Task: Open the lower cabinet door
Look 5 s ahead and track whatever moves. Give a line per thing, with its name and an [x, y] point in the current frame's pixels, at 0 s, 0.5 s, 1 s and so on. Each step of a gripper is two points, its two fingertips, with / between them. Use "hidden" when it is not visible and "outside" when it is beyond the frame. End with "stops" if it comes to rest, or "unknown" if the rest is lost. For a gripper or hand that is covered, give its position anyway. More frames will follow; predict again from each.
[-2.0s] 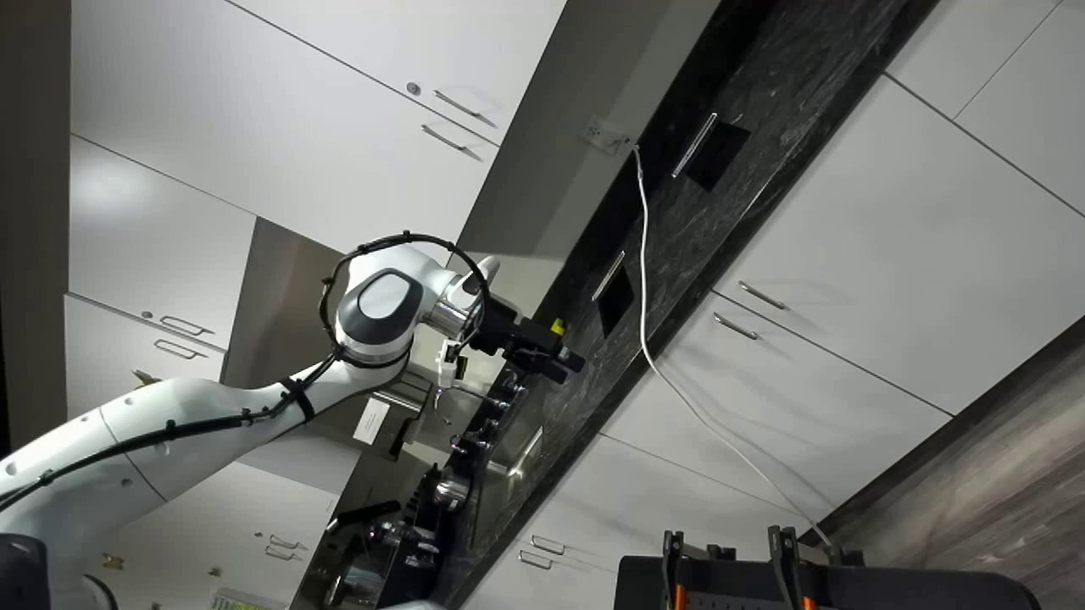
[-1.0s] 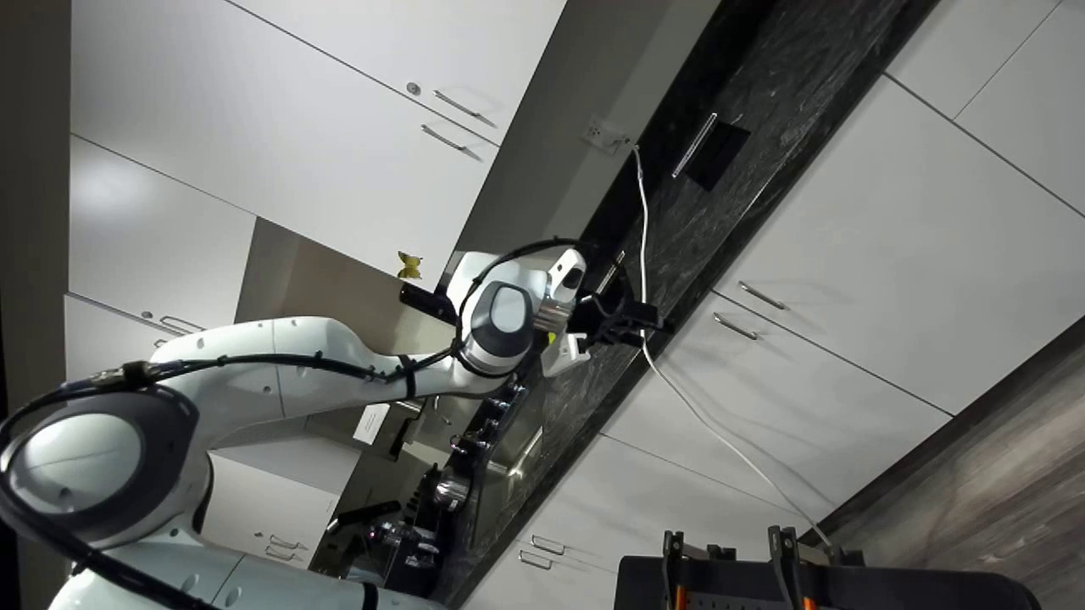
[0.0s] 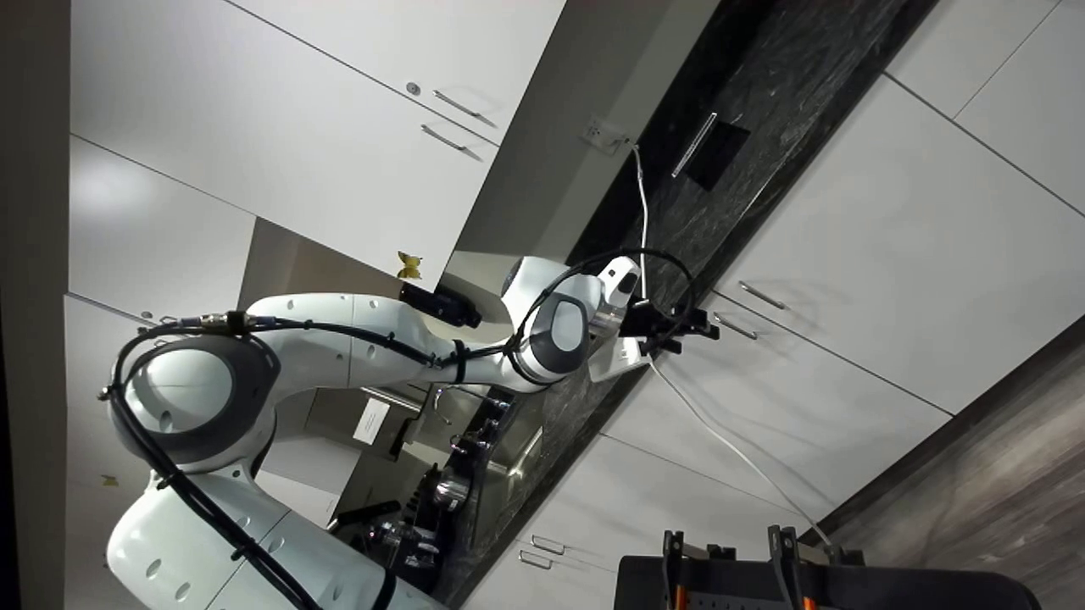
gripper: [714, 331]/[680, 346] [730, 321]/[691, 332] [765, 313]/[718, 318] [768, 318]/[721, 308] [748, 332]/[710, 307] [764, 336]/[731, 303] [764, 327]/[737, 289] [768, 324]/[760, 277] [763, 326]/[772, 280] [751, 329]/[768, 287] [750, 329]/[767, 287]

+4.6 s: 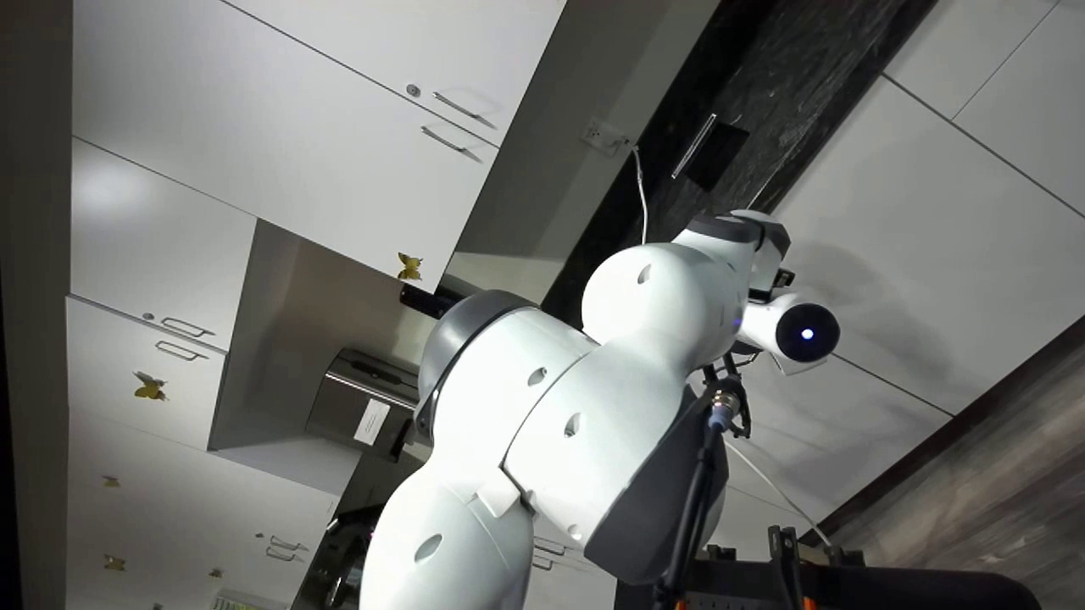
white cabinet door: [916, 252] [916, 252] [916, 252] [916, 252] [916, 252] [917, 253] [925, 259] [937, 265] [946, 270] [956, 275] [965, 278]
gripper: [751, 330]/[768, 288] [750, 329]/[766, 288] [743, 329]/[762, 288] [737, 318]/[759, 280] [735, 306]/[748, 287] [744, 295]/[746, 291] [757, 306]/[759, 301] [784, 318]/[785, 313] [794, 321]/[795, 316] [815, 323]/[816, 318] [845, 328]/[848, 314]

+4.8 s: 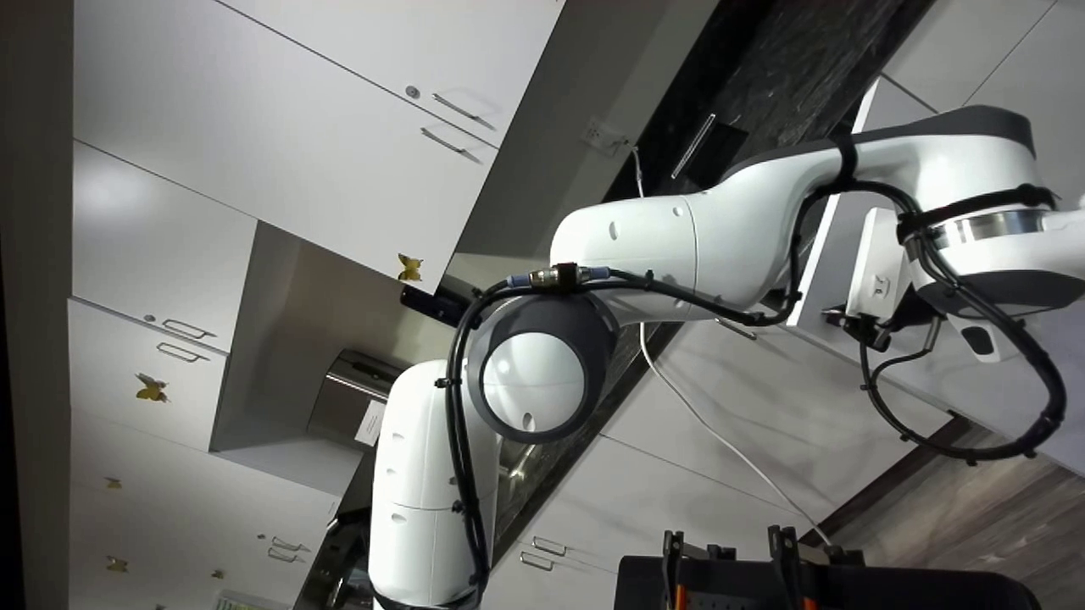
gripper: [833, 322]/[834, 317] [852, 347]/[859, 313] [846, 362]/[855, 305] [834, 358]/[847, 299] [823, 337]/[840, 276] [777, 365]/[782, 307] [720, 390]/[707, 338] [716, 382]/[689, 338] [731, 356]/[696, 317] [825, 297]/[779, 253] [819, 289]/[777, 247]

